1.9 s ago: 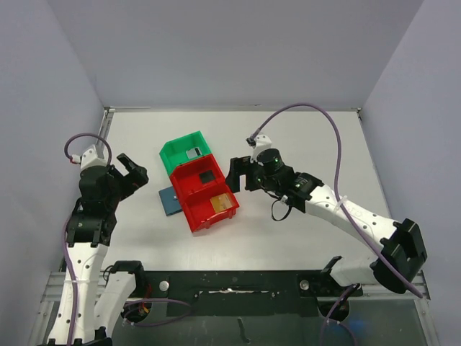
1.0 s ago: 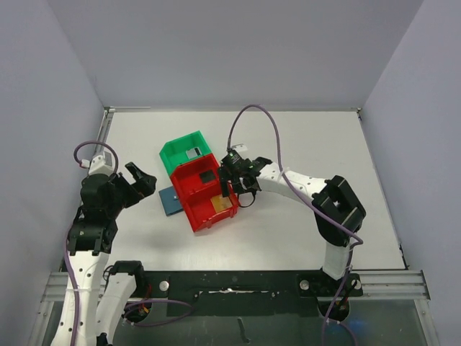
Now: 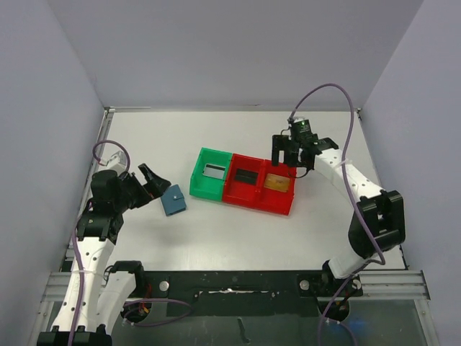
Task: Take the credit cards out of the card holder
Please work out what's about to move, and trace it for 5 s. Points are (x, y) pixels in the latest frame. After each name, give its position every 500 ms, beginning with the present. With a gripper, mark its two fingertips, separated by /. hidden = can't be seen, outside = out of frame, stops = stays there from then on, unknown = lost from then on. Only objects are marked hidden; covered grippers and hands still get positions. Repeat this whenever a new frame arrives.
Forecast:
green and red three-bin tray: (243, 180) (245, 177) (246, 173) (247, 170) (246, 166) stops
blue card holder: (172, 200) (172, 200) (172, 200) (172, 200) (172, 200) (172, 200) (175, 200) (201, 219) (229, 231) (234, 233) (234, 233)
robot's left gripper: (151, 192)/(169, 182) (150, 194)/(168, 184) (148, 195)/(167, 184) (153, 204)/(170, 192) (153, 207)/(169, 192) (155, 207)/(171, 193) (165, 202)/(172, 197) (189, 214)/(191, 214) (221, 231)/(223, 231) (209, 222)/(222, 217) (190, 219)/(204, 214)
robot's right gripper: (273, 163)/(297, 164) (254, 178)/(270, 182) (256, 175)/(262, 177) (260, 163)/(265, 164) (257, 157)/(262, 156) (257, 157)/(263, 158) (257, 147)/(271, 149) (256, 175)/(272, 180) (266, 189)/(283, 197) (241, 221)/(258, 223) (234, 226)/(242, 226)

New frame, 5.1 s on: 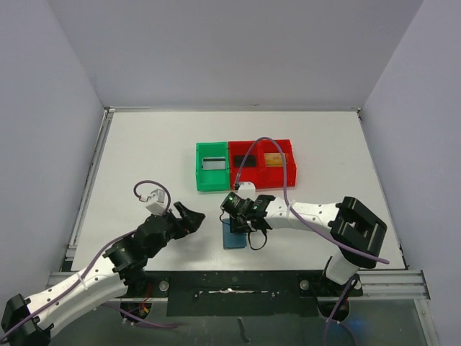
blue card holder: (234, 233) (234, 234) (234, 234) (234, 233) (237, 232) (236, 232) (231, 229) (227, 227) stops
robot's left gripper: (189, 220)/(203, 215) (197, 230)/(210, 227) (210, 233)/(222, 232) (225, 235)/(231, 235) (229, 235)/(232, 234) (229, 234)/(232, 234) (226, 235)/(230, 235) (213, 226)/(224, 225) (202, 217)/(213, 214) (206, 223)/(217, 220) (211, 230)/(220, 228)
robot's right gripper: (234, 228)/(241, 228) (235, 231)/(241, 230) (236, 231)/(240, 231) (236, 230)/(239, 230) (244, 230)/(245, 231) (251, 231)/(256, 232) (252, 235)/(254, 235) (244, 225)/(245, 225) (230, 218)/(230, 218) (248, 227)/(249, 227) (252, 228)/(252, 228)

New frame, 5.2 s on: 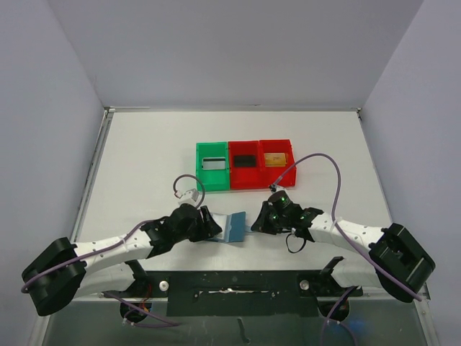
blue card holder: (226, 227) (228, 227) (229, 228) (229, 228) (229, 227) (229, 227) (230, 228) (232, 229) (233, 232) (233, 234) (234, 236)
robot's left gripper: (212, 232)/(221, 230) (210, 230)/(220, 227) (214, 231)/(222, 230) (219, 231)/(226, 230) (222, 231)/(229, 230) (222, 230)/(227, 229) (208, 227)/(214, 225) (202, 226)/(208, 225) (212, 229)/(219, 227) (221, 233)/(229, 232) (225, 233)/(233, 232)
robot's right gripper: (252, 229)/(253, 229) (254, 231)/(254, 231) (254, 232)/(255, 232) (254, 232)/(255, 232) (250, 212)/(260, 214) (226, 209)/(232, 210) (227, 221)/(238, 221) (221, 223)/(237, 223) (227, 224)/(231, 225) (228, 228)/(232, 229) (230, 228)/(236, 229)

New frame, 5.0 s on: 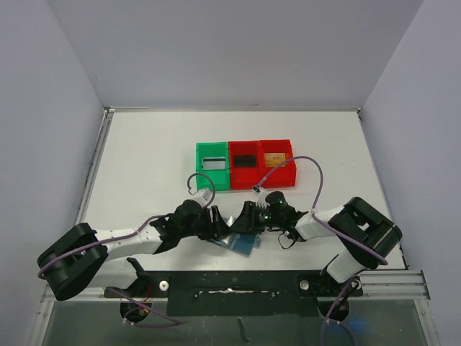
robot's left gripper: (223, 232)/(232, 231) (239, 232)/(243, 233) (249, 244)/(251, 244) (237, 243)/(241, 243) (204, 226)/(210, 224) (197, 232)/(204, 230) (198, 235)/(205, 233) (200, 239)/(207, 237) (202, 239)/(209, 237) stops
robot's right gripper: (230, 229)/(235, 230) (240, 213)/(250, 215) (243, 211)/(248, 213) (233, 225)/(241, 228) (226, 224)/(239, 226) (220, 225)/(238, 226) (221, 224)/(232, 224) (219, 227)/(229, 224) (217, 229)/(232, 224) (215, 229)/(232, 225) (215, 228)/(228, 226)

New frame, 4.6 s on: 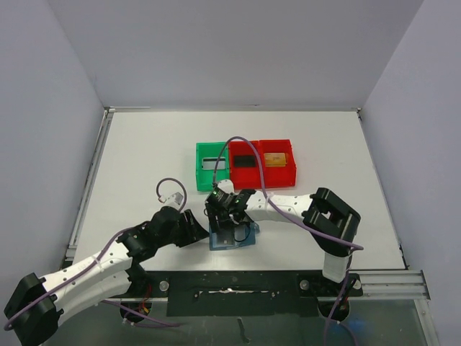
robot's left gripper: (201, 237)/(208, 234) (202, 236)/(209, 233) (199, 235)/(206, 232) (196, 232)/(203, 229) (202, 236)/(209, 233) (214, 235)/(220, 233) (220, 236)/(225, 234) (220, 234)/(225, 232) (216, 234)/(221, 231) (223, 233)/(226, 232) (225, 231)/(229, 231)
robot's right gripper: (215, 229)/(232, 225) (215, 229)/(227, 226) (208, 230)/(228, 227) (213, 228)/(226, 226) (218, 224)/(229, 225) (217, 223)/(229, 225) (218, 223)/(229, 225) stops

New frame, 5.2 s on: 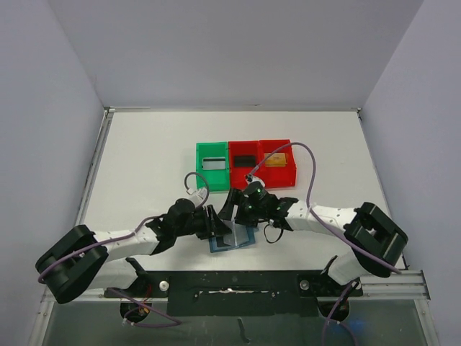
blue card holder: (232, 235) (232, 235) (232, 235) (233, 236) (228, 236) (225, 236) (225, 236) (225, 237) (224, 237) (222, 237) (220, 237)
robot's left gripper: (227, 232)/(231, 231) (241, 228)/(246, 226) (229, 225)/(236, 223) (231, 227)/(237, 226) (231, 232)/(239, 232) (226, 231)/(234, 230) (227, 233)/(233, 232) (230, 233)/(235, 232) (229, 233)/(235, 232) (224, 233)/(232, 232) (226, 232)/(231, 232)
robot's right gripper: (218, 216)/(233, 221) (243, 206)/(255, 212) (241, 214)/(248, 216) (245, 227)/(250, 228) (240, 227)/(244, 228) (238, 226)/(242, 228) (238, 229)/(241, 230) (240, 231)/(244, 232) (240, 237)/(243, 238) stops

